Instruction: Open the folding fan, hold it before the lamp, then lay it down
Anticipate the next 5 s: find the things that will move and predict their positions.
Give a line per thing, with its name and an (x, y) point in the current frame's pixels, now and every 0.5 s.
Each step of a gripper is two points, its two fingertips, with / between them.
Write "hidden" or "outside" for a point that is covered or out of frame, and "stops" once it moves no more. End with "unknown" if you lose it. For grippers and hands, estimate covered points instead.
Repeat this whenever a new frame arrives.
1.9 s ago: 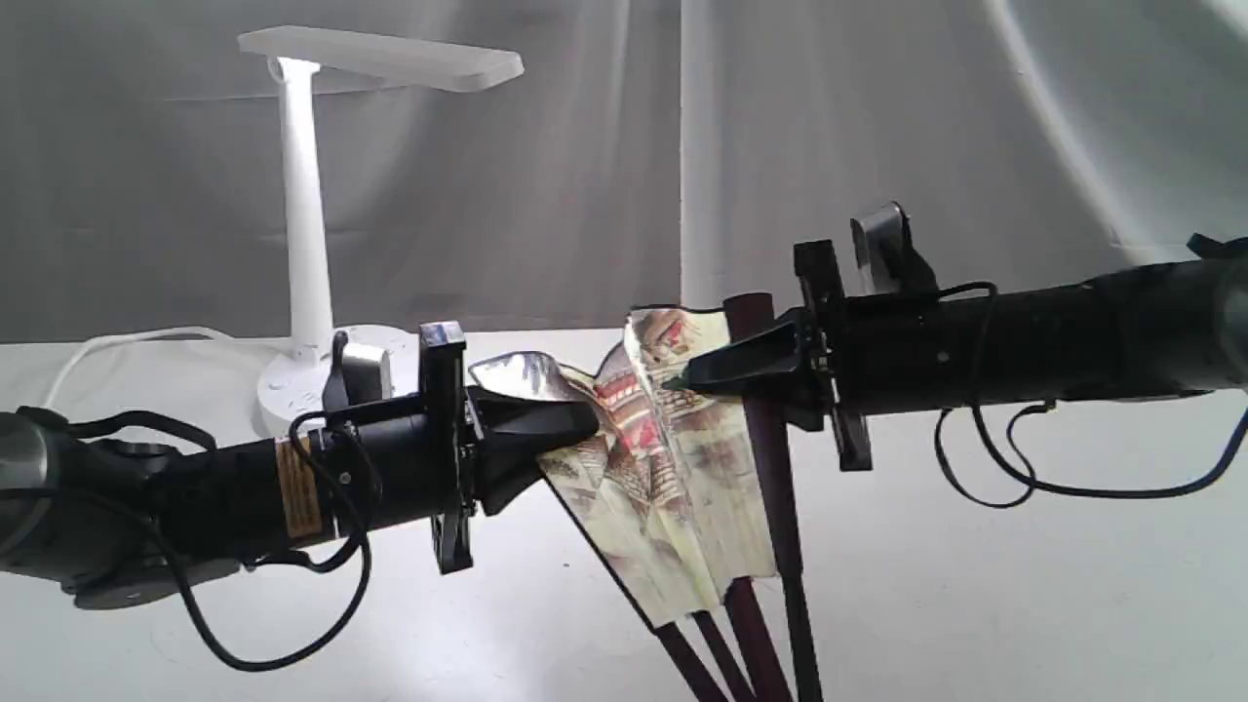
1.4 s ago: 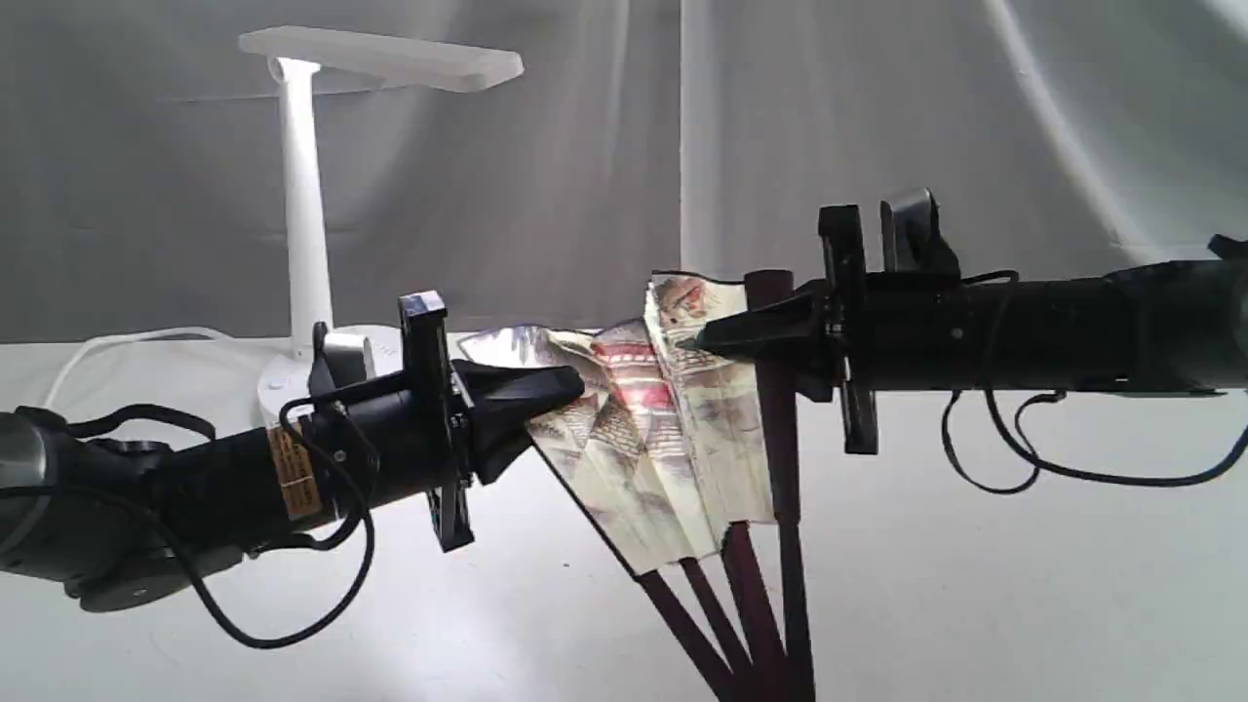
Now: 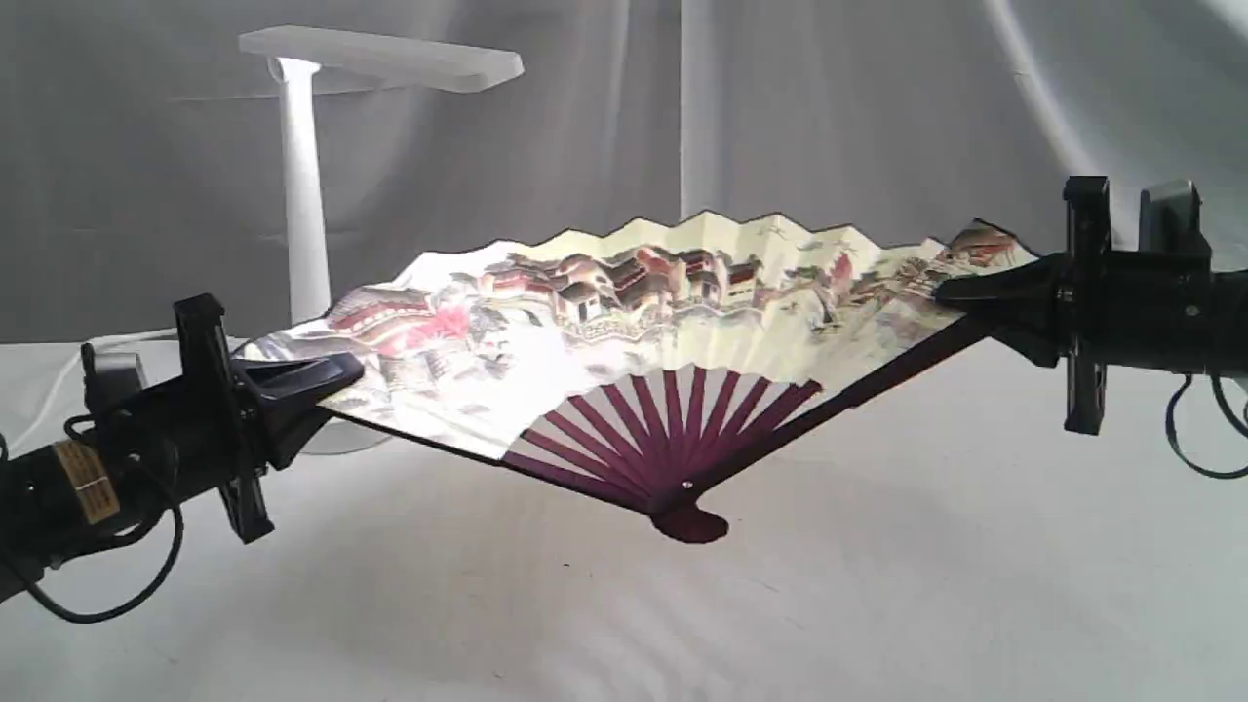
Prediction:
painted folding fan: (653, 349) (657, 361) (681, 357) (681, 329) (675, 296) (679, 262) (688, 229) (689, 213) (692, 213) (697, 203) (701, 193)
robot's left gripper: (357, 370)/(357, 368) (343, 398)/(343, 397) (355, 403)/(355, 401) (345, 383)/(345, 382) (328, 322)/(327, 320) (323, 310)/(322, 308) (305, 255)/(305, 253) (250, 197)/(250, 196) (255, 208)/(255, 208) (256, 211)/(256, 210) (252, 199)/(252, 199)
robot's right gripper: (939, 303)/(940, 307) (973, 344)/(974, 348) (1013, 351)/(1013, 355) (1020, 333)/(1020, 338) (1025, 309)/(1024, 314) (1035, 266)/(1034, 271) (1043, 239)/(1043, 243) (1054, 217)/(1053, 222) (1057, 220)/(1056, 224) (1057, 220)/(1056, 224) (1061, 204)/(1060, 209)

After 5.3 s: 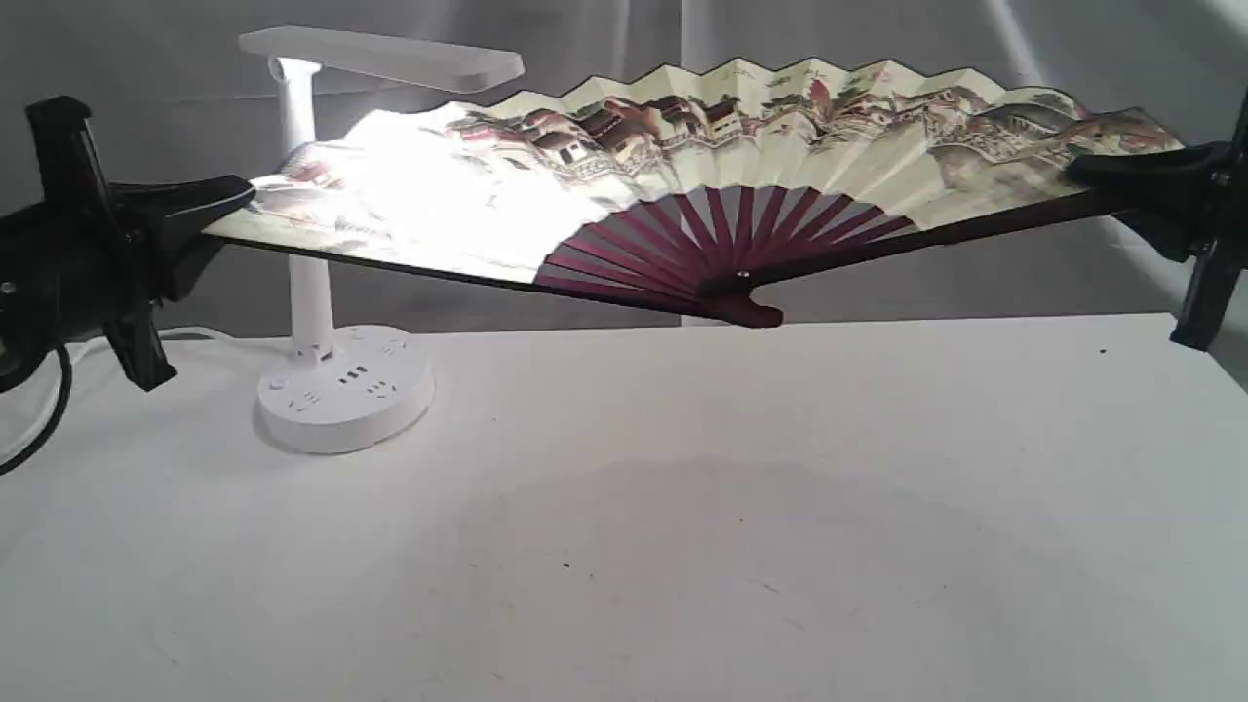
painted folding fan: (704, 187) (711, 232) (727, 351) (740, 458) (748, 492) (756, 526) (770, 544) (804, 556) (846, 606) (864, 619) (839, 597)
robot's left gripper: (248, 191)/(248, 190) (263, 218)/(262, 217) (310, 351)/(310, 350) (344, 482)/(344, 481) (352, 520)/(352, 518) (344, 546)/(361, 491) (321, 517)/(365, 446) (302, 424)/(356, 383) (302, 429)/(358, 392) (304, 435)/(360, 400) (306, 441)/(362, 409)
robot's right gripper: (1071, 172)/(1070, 177) (1063, 196)/(1062, 201) (1046, 295)/(1046, 300) (1043, 438)/(1044, 442) (1052, 497)/(1055, 503) (1045, 499)/(1100, 588) (1045, 518)/(1135, 598) (1066, 555)/(1196, 560) (1150, 638)/outside (1153, 582)/outside (1069, 421)/(1224, 484)

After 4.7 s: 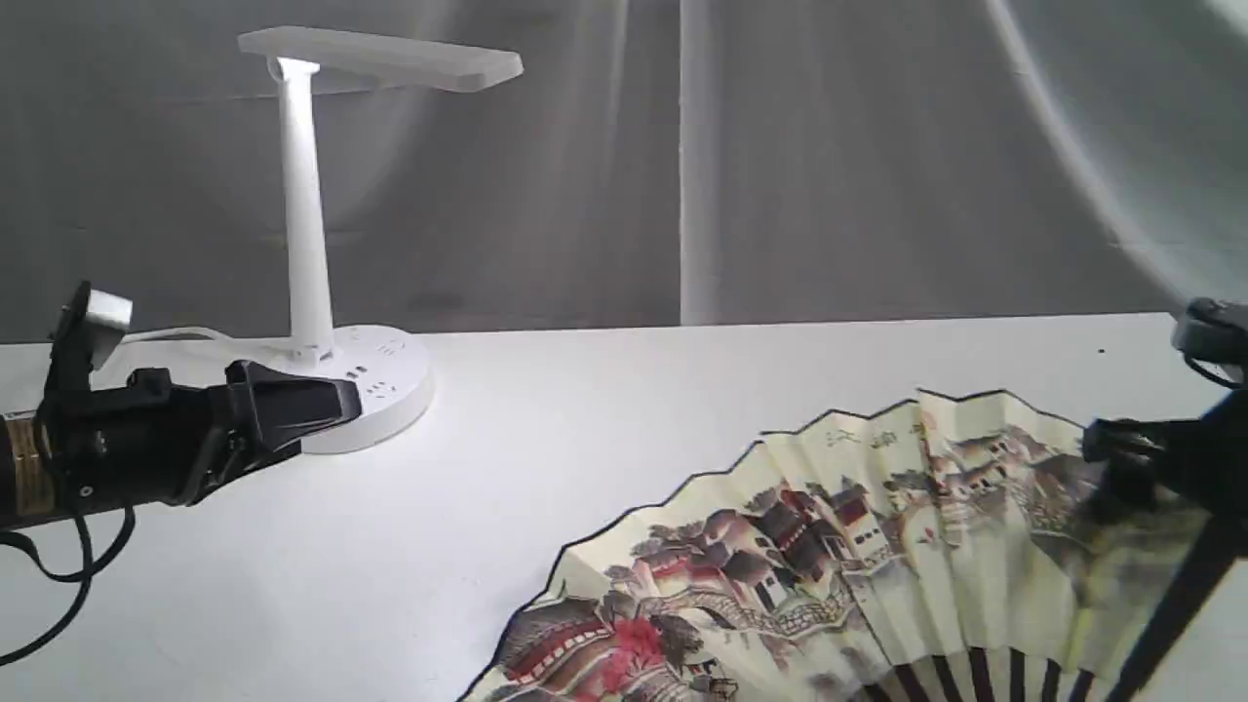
painted folding fan: (864, 591) (823, 601) stops
robot's left gripper: (305, 437)/(361, 403) (305, 441)/(362, 409) (298, 440)/(353, 414) (314, 434)/(335, 425) (249, 376)/(254, 377) (90, 330)/(96, 330) outside outside outside outside outside
robot's right gripper: (1095, 505)/(1231, 538) (1079, 434)/(1234, 508) (1046, 347)/(1190, 367) (1043, 277)/(1108, 275) (1088, 402)/(1088, 402) (1100, 449)/(1100, 449) (1100, 447)/(1100, 447) (1156, 461)/(1156, 461) outside outside outside

